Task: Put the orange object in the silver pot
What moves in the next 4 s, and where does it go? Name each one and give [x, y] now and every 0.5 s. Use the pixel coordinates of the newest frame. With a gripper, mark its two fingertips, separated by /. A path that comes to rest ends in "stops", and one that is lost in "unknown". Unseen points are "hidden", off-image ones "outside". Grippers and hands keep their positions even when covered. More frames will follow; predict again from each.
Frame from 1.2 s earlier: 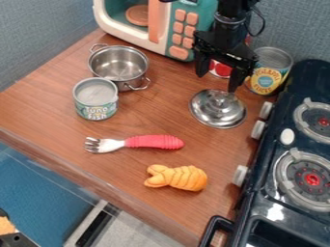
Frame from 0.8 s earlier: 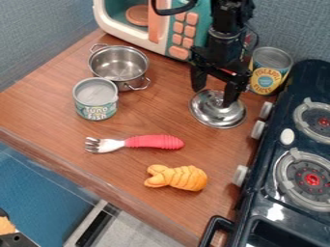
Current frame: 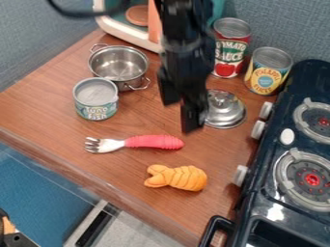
orange toy lobster tail: [176, 178] [175, 174] [175, 170] [171, 159] [160, 118] [148, 76] [138, 54] [130, 61] [129, 65]
black robot gripper: [170, 104]/[189, 132] [174, 126]/[189, 151] [178, 147]/[189, 169] [178, 156]/[186, 175] [163, 115]/[172, 131] [148, 75]/[158, 87] [135, 53]/[147, 63] [128, 60]/[140, 70] [126, 64]/[138, 74]

